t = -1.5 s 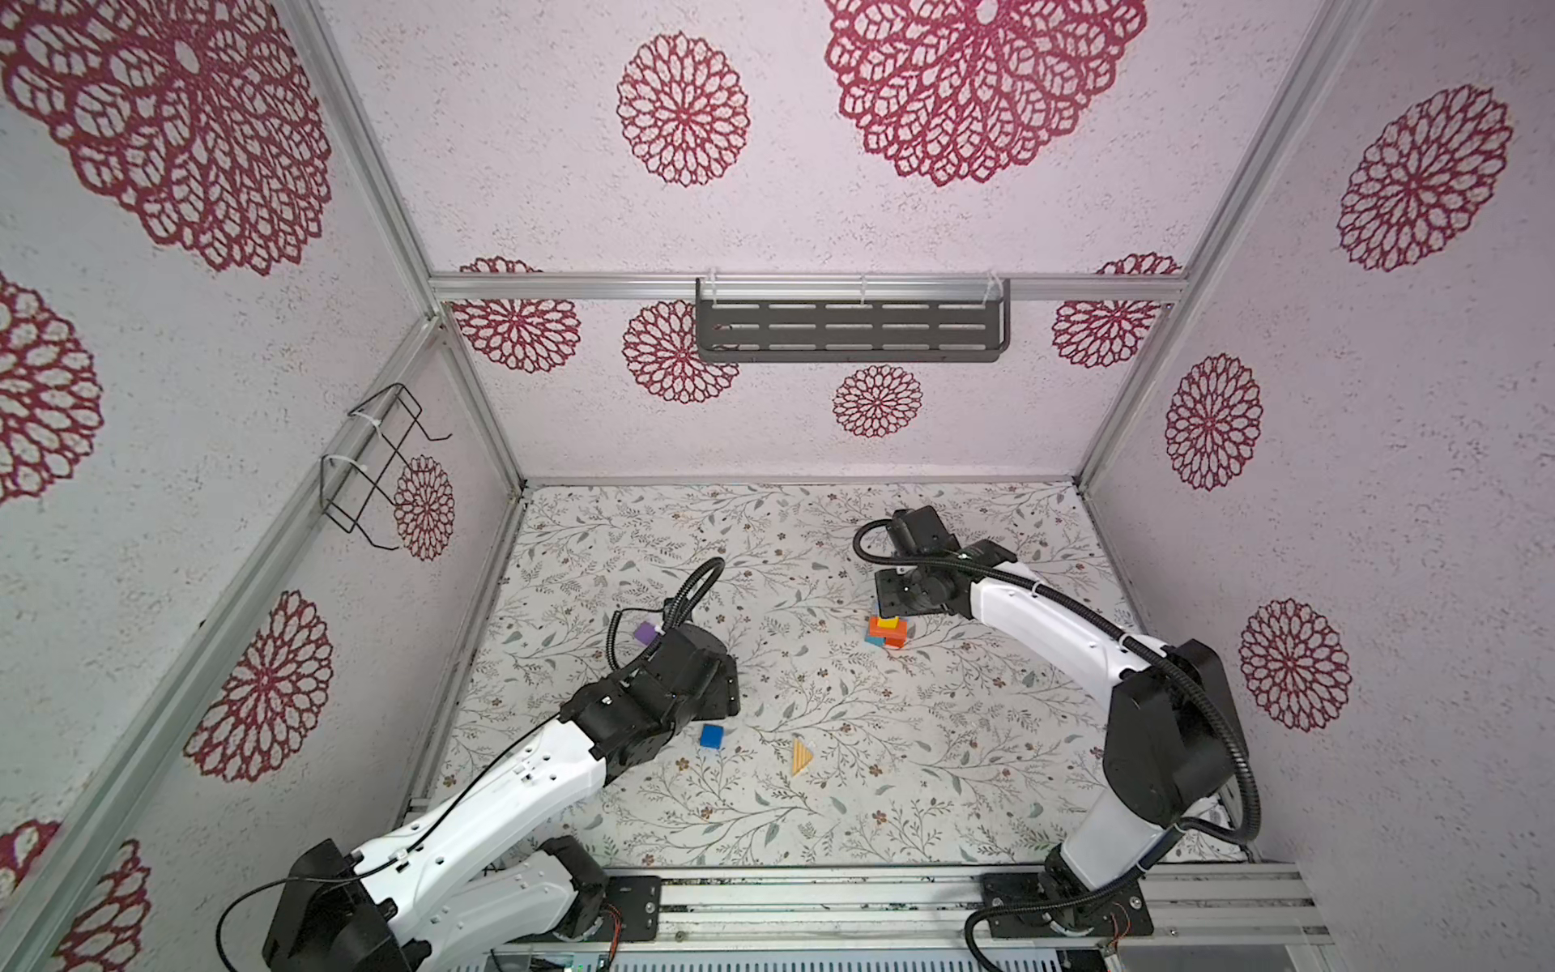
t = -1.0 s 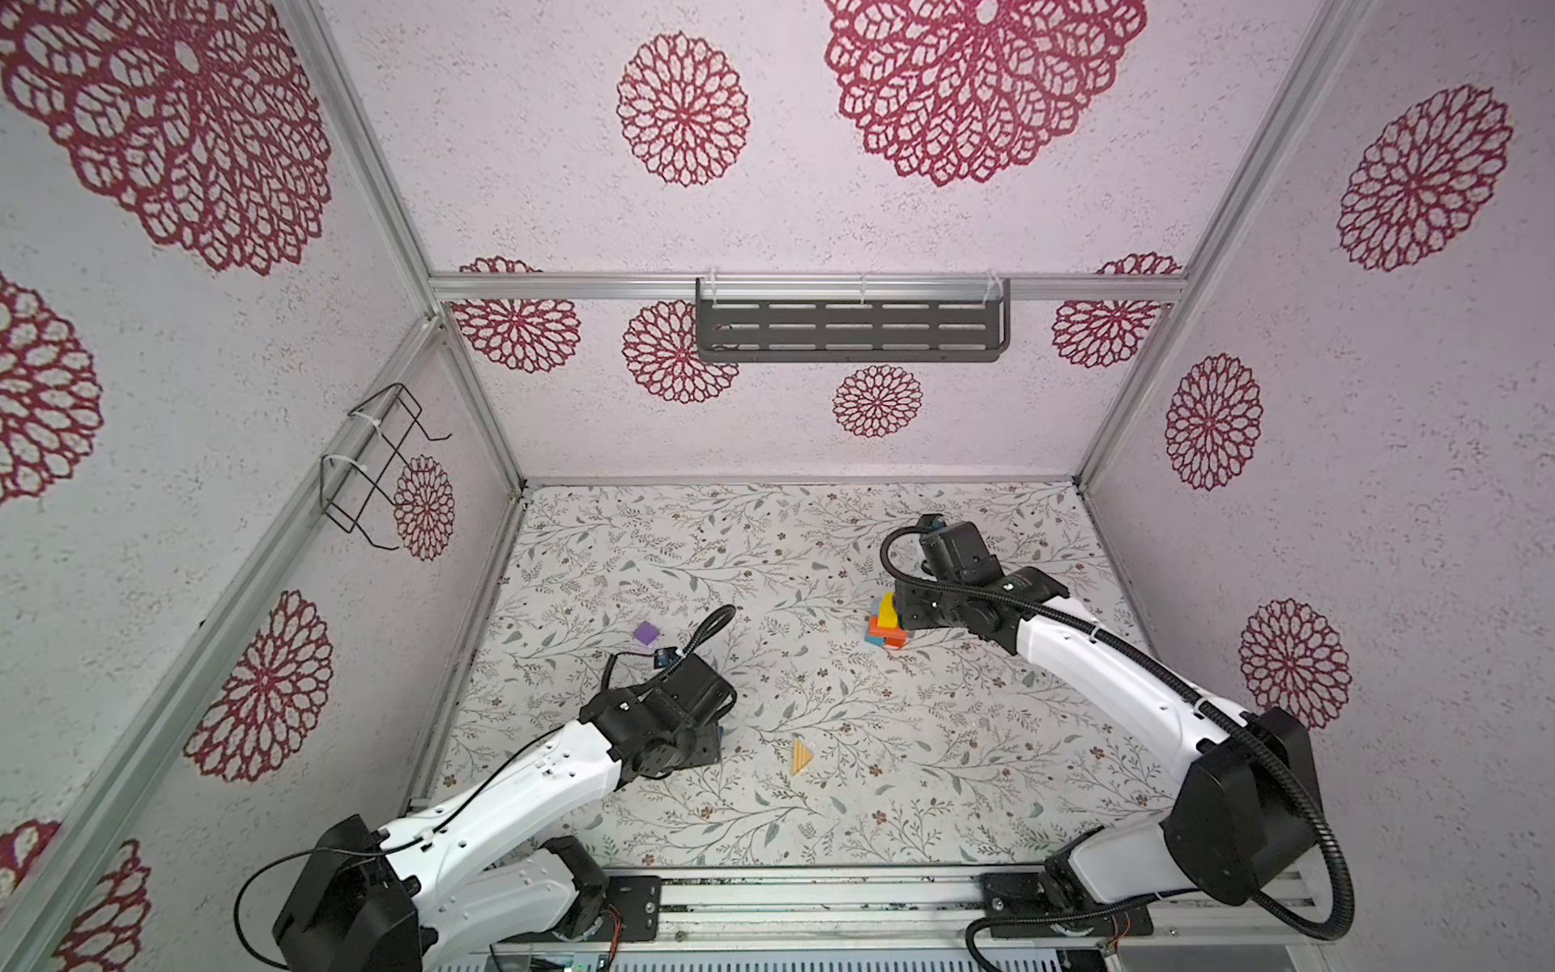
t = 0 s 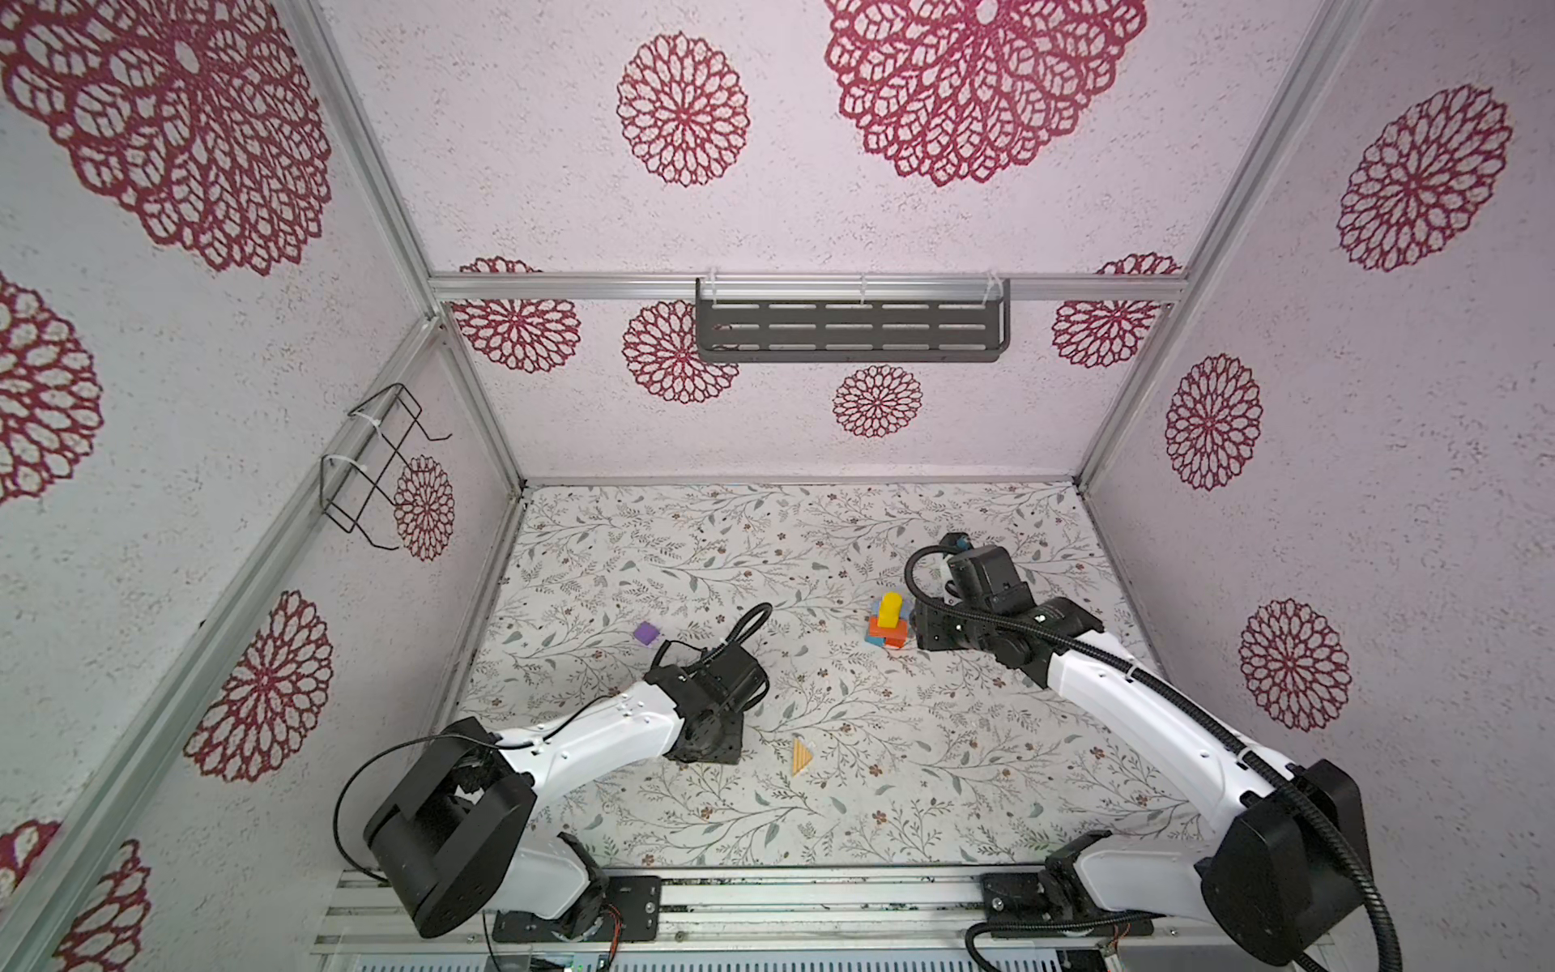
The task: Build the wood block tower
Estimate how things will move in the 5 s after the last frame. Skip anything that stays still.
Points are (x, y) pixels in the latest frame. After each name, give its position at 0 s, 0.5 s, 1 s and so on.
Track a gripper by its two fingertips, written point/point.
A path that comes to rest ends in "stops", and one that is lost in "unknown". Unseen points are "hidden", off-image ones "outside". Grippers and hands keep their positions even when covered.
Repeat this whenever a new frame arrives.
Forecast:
robot's left gripper: (695, 745)/(730, 747) (697, 738)/(729, 741) (705, 736)/(729, 738) (709, 728)/(730, 730) (744, 651)/(766, 654) (783, 603)/(804, 607) (832, 578)/(853, 583) (878, 582)/(898, 587) (886, 595)/(906, 600) stops
robot's right gripper: (911, 616)/(944, 614) (916, 617)/(949, 615) (917, 617)/(952, 615) (923, 621)/(958, 620) (935, 632)/(991, 637) (961, 634)/(1015, 648) stops

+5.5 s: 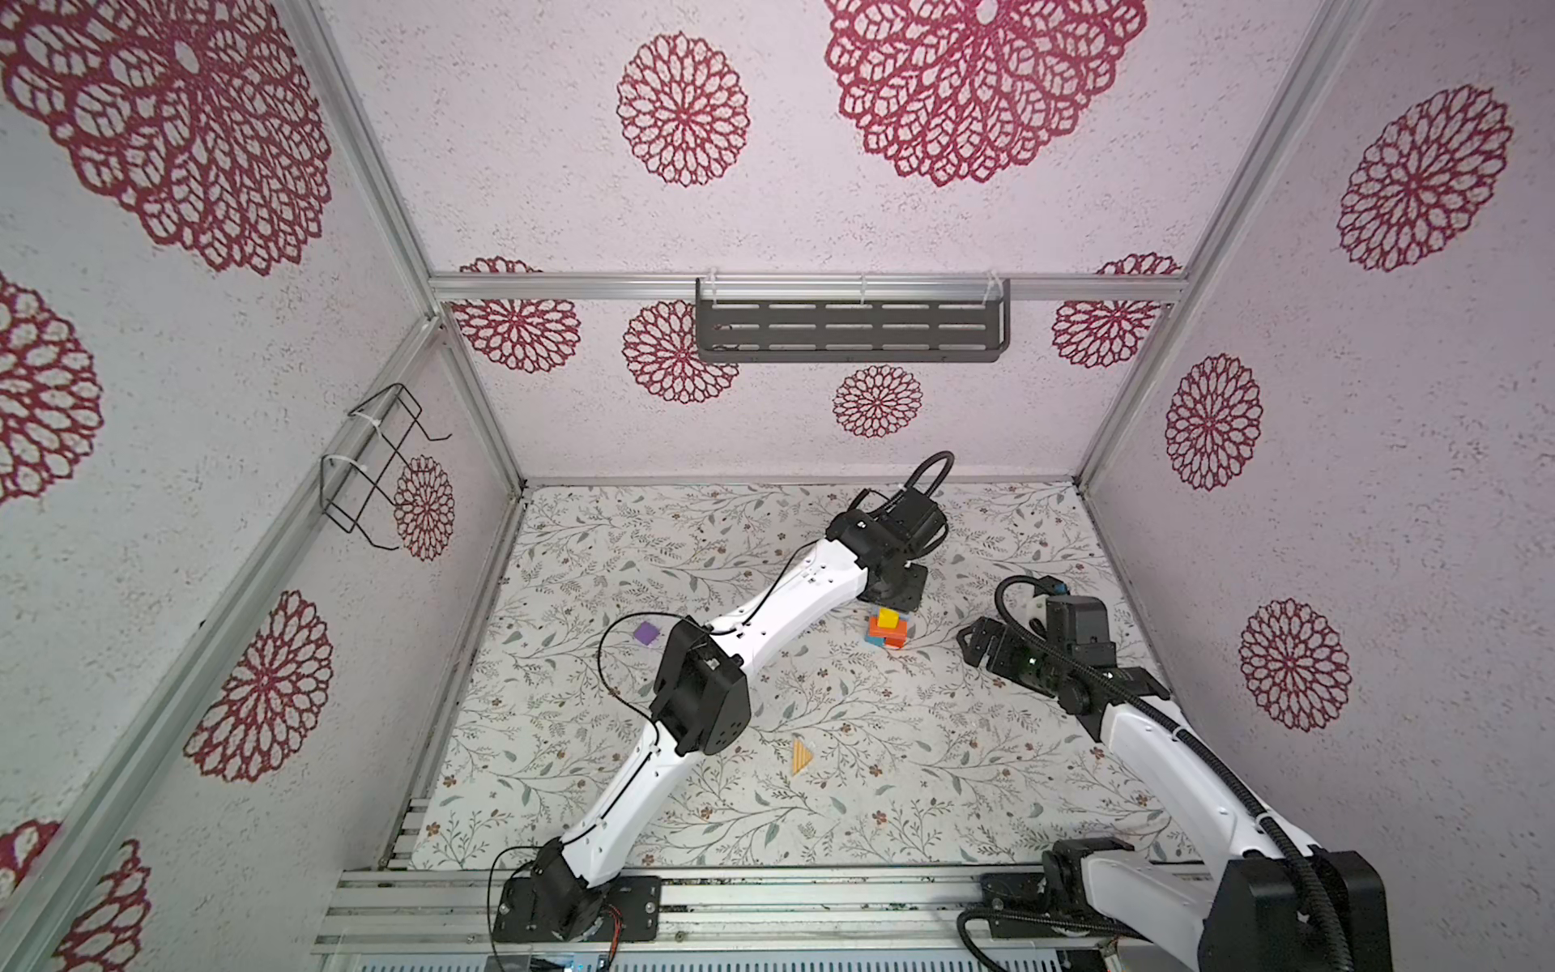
robot's left gripper: (884, 591)/(904, 597) (882, 589)/(908, 597) (861, 581)/(916, 598) (781, 559)/(842, 570) (673, 609)/(725, 603) (621, 655)/(669, 635) (635, 656)/(671, 638) (636, 644)/(665, 628) (638, 635)/(658, 625) (641, 634)/(657, 625) (656, 619)/(674, 612)
robot's right gripper: (961, 631)/(1010, 650) (960, 636)/(1009, 654) (961, 635)/(1010, 653) (959, 621)/(1009, 637) (907, 590)/(955, 597) (889, 578)/(938, 581) (894, 581)/(933, 582) (894, 588)/(936, 589) (895, 587)/(942, 588) (897, 587)/(946, 589) (901, 597)/(951, 599)

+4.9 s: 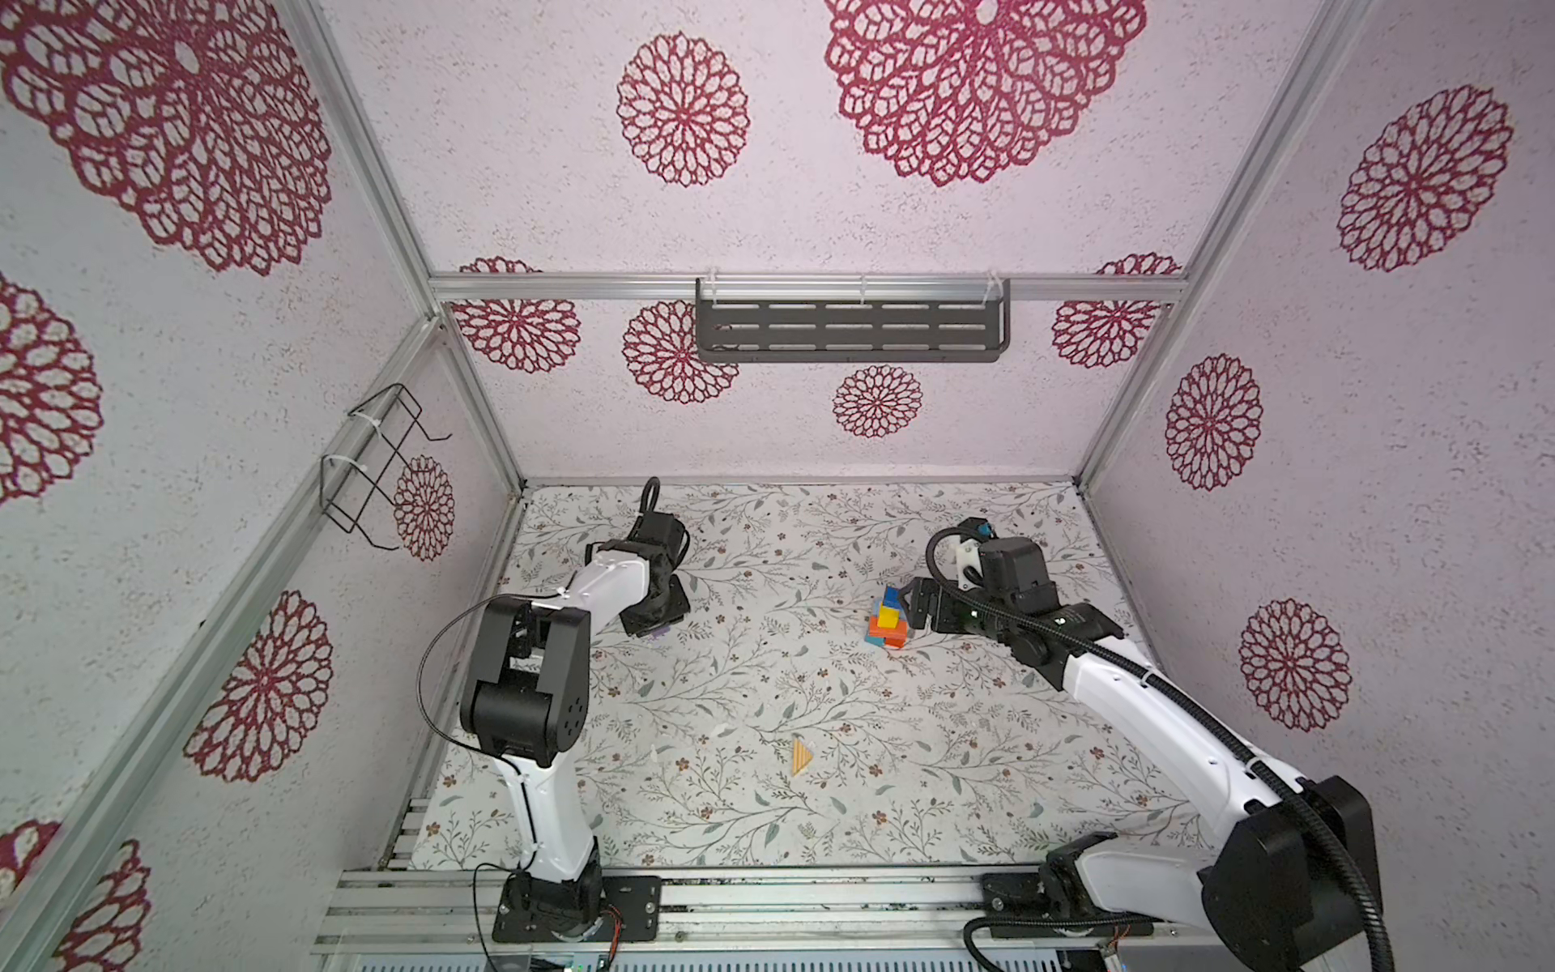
robot's left gripper: (650, 626)/(667, 619) (693, 579)/(712, 575) (764, 558)/(784, 558) (827, 554)/(848, 555) (872, 563)/(893, 565) (881, 577)/(901, 580) stops
robot's right gripper: (900, 593)/(950, 595) (918, 599)/(968, 606) (945, 601)/(995, 613) (958, 619)/(1007, 635) stops

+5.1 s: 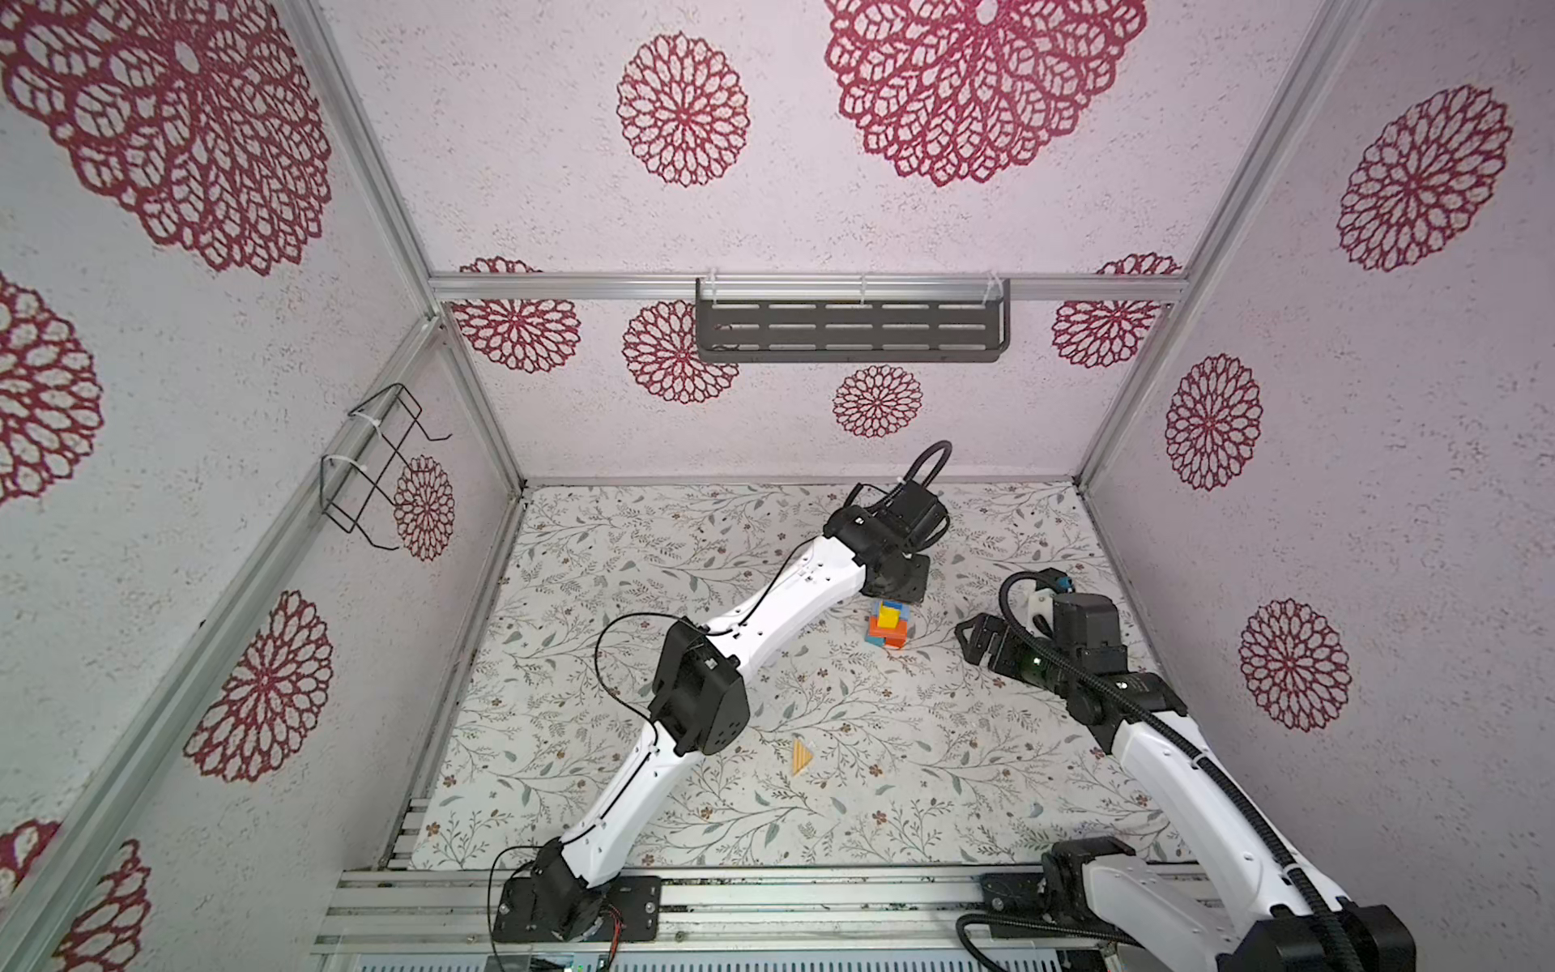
robot's left gripper: (890, 584)/(910, 588) (889, 584)/(912, 588) (888, 584)/(912, 588) (883, 582)/(915, 588) (854, 570)/(915, 582) (789, 587)/(844, 596) (776, 691)/(823, 702) (782, 729)/(823, 734) (789, 744)/(830, 748) (783, 755)/(821, 758) (786, 759)/(820, 761)
robot's right gripper: (959, 626)/(1008, 641) (959, 626)/(1008, 641) (959, 626)/(1008, 641) (959, 626)/(1008, 641) (959, 632)/(1008, 648) (951, 640)/(998, 652) (937, 645)/(986, 656) (934, 645)/(982, 656) (933, 645)/(982, 656) (919, 667)/(965, 677) (910, 675)/(955, 683)

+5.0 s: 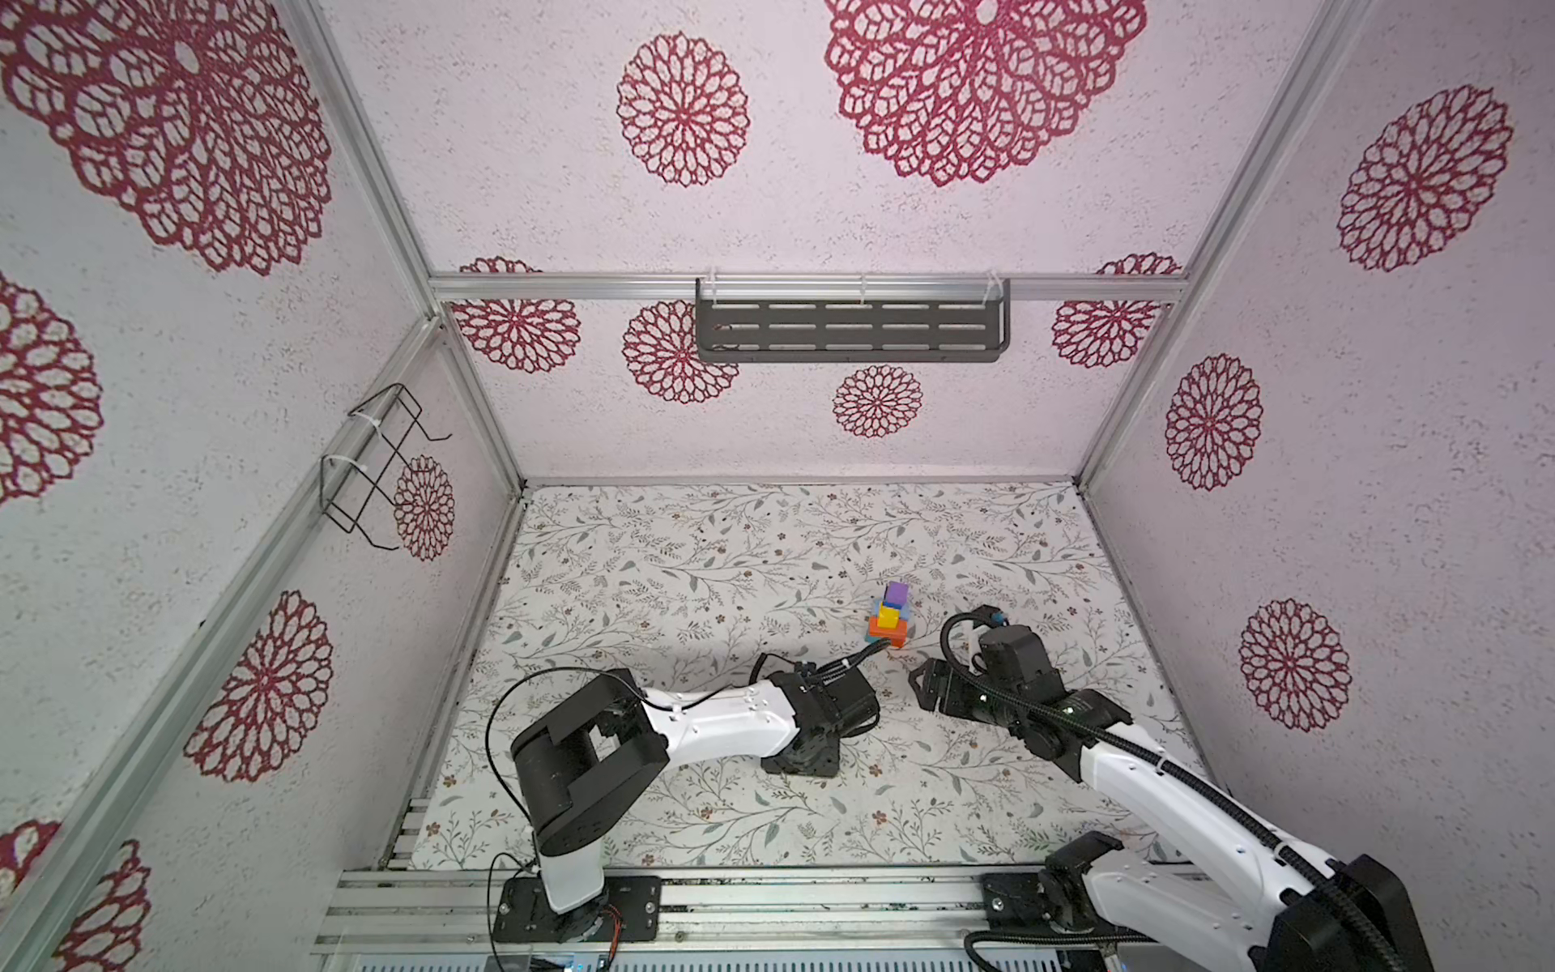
robot's left gripper: (787, 759)/(820, 762) (794, 760)/(814, 762) (794, 756)/(814, 757) (781, 687)/(801, 684) (776, 614)/(792, 605) (806, 547)/(820, 537) (807, 543)/(820, 532) (815, 535)/(828, 523) stops
robot's right gripper: (910, 675)/(954, 683) (909, 675)/(953, 683) (908, 676)/(952, 683) (911, 667)/(953, 674) (888, 656)/(923, 654) (850, 612)/(876, 604) (830, 576)/(855, 567) (819, 561)/(840, 555) (821, 555)/(838, 550) stops

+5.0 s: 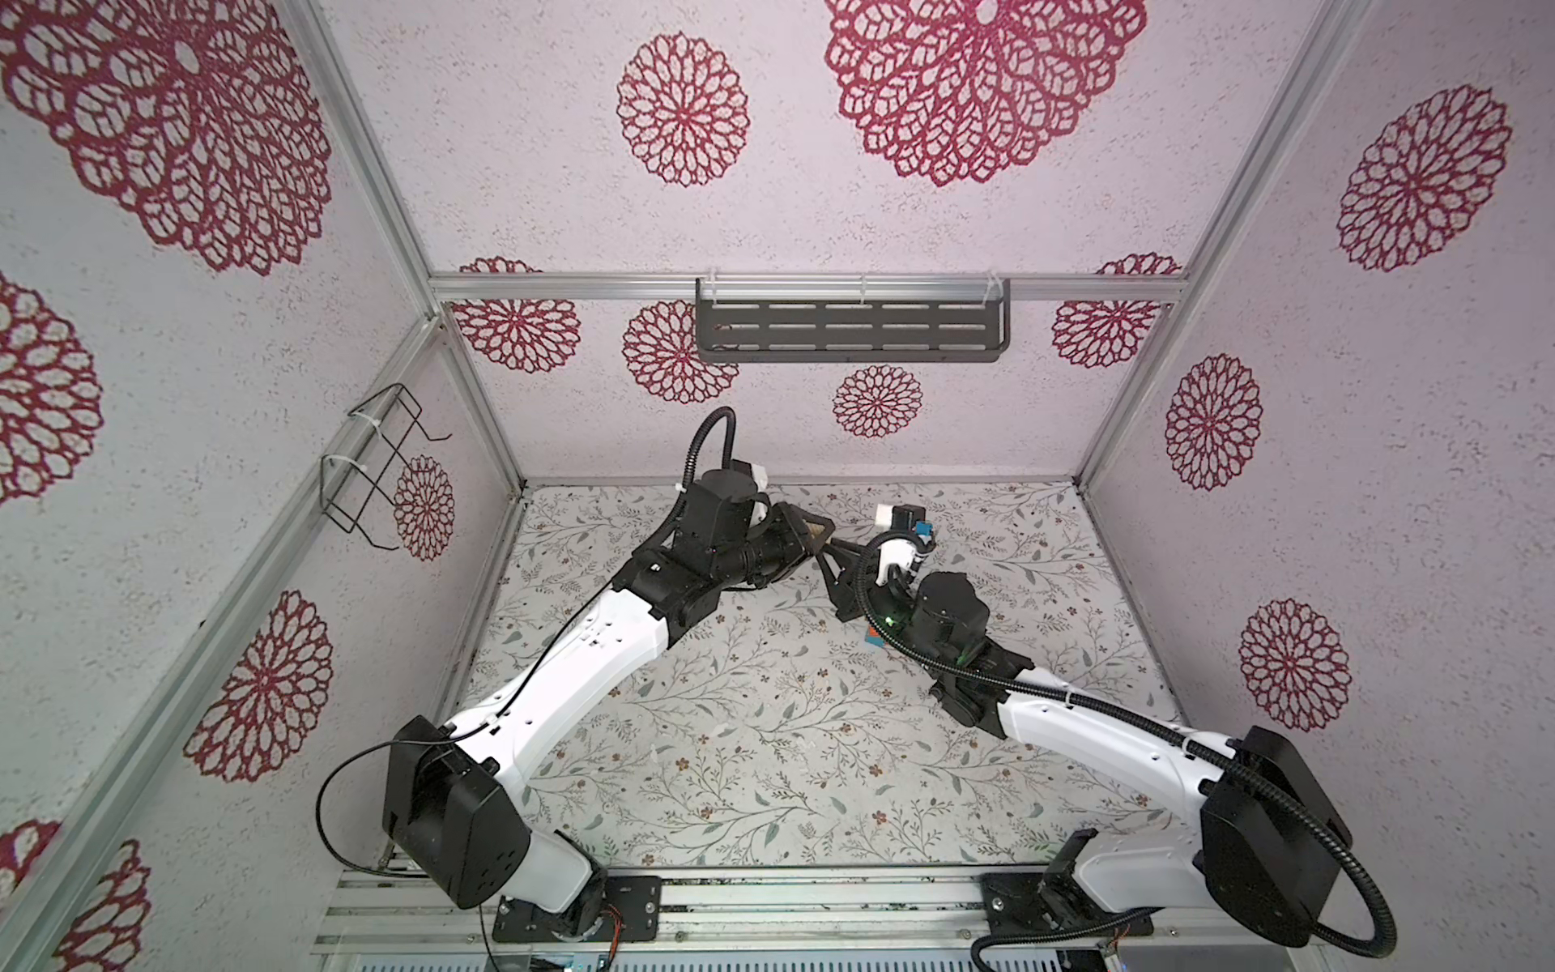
orange triangular block: (816, 535) (816, 535) (816, 535) (843, 549) (887, 576) (904, 576) hidden hidden hidden hidden hidden
robot's left gripper: (820, 537)/(833, 526) (821, 539)/(834, 528) (806, 546)/(841, 519) (741, 553)/(790, 523) (714, 602)/(768, 577) (704, 626)/(759, 603) (705, 641)/(760, 619) stops
robot's right gripper: (820, 549)/(832, 545) (824, 543)/(830, 541) (825, 543)/(831, 541) (849, 562)/(856, 560) (890, 586)/(897, 583) stops

